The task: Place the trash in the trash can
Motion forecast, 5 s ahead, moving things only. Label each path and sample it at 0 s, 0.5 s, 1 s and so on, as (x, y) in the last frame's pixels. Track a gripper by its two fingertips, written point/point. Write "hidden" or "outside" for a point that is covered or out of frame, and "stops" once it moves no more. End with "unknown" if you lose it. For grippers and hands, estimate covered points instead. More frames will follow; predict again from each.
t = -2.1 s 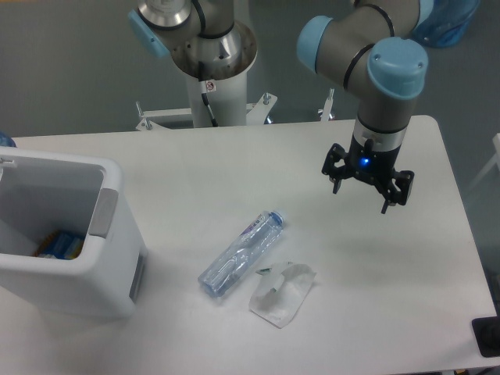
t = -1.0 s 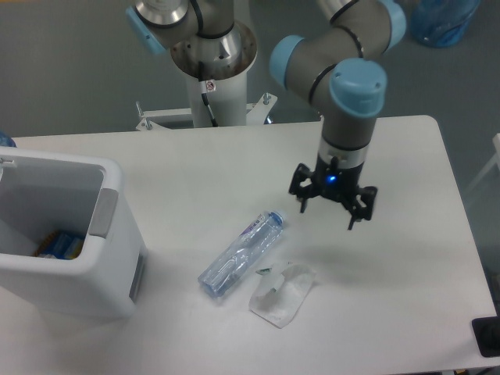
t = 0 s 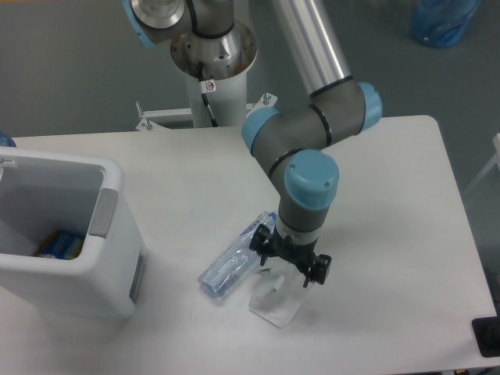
crumpled white plastic wrapper: (282, 293) (284, 295) (286, 296) (270, 292) (238, 279) (162, 242) (86, 216) (58, 227) (76, 257) (75, 252) (75, 252)
gripper: (307, 286)/(267, 266) (293, 293)/(266, 280) (276, 287)/(276, 287) (268, 282)/(268, 282) (231, 260)/(231, 260) (147, 209)/(147, 209) (68, 191)/(68, 191) (70, 196)/(26, 161) (104, 203)/(54, 169) (224, 227)/(169, 205) (283, 264)/(235, 248)

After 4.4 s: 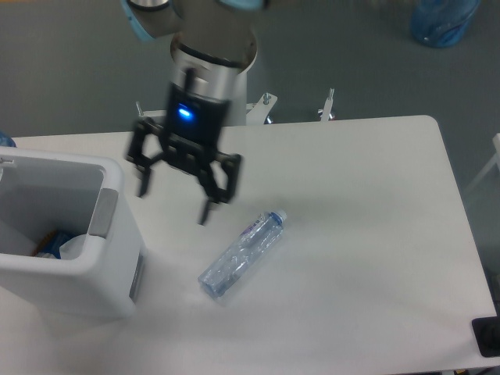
clear plastic bottle: (241, 255) (241, 255) (241, 255) (241, 255) (241, 255) (241, 255) (241, 255) (241, 255) (242, 252) (256, 252) (270, 250)
gripper: (206, 218)/(150, 195) (280, 257)/(229, 241) (281, 276)/(238, 257) (251, 281)/(212, 259) (247, 296)/(209, 272) (238, 294)/(202, 269) (237, 295)/(202, 271) (229, 299)/(206, 283) (226, 298)/(206, 284) (240, 296)/(217, 282) (266, 297)/(239, 283)

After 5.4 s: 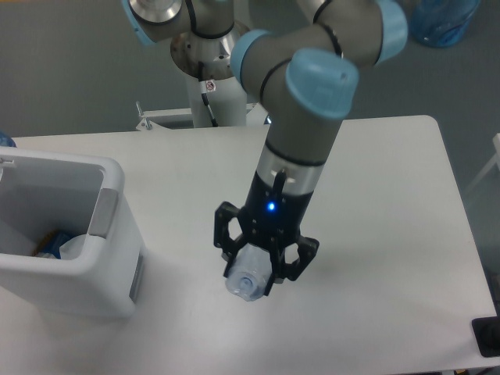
clear plastic bottle: (270, 243) (228, 231) (141, 200) (74, 194) (34, 195) (55, 220) (65, 237) (67, 246) stops
gripper: (269, 289)/(236, 275) (222, 285)/(184, 265) (139, 225)/(99, 193) (67, 221)/(27, 185) outside outside outside (146, 228)/(82, 177) (263, 218)/(201, 195) (341, 208)/(289, 195) (366, 187)/(321, 174)

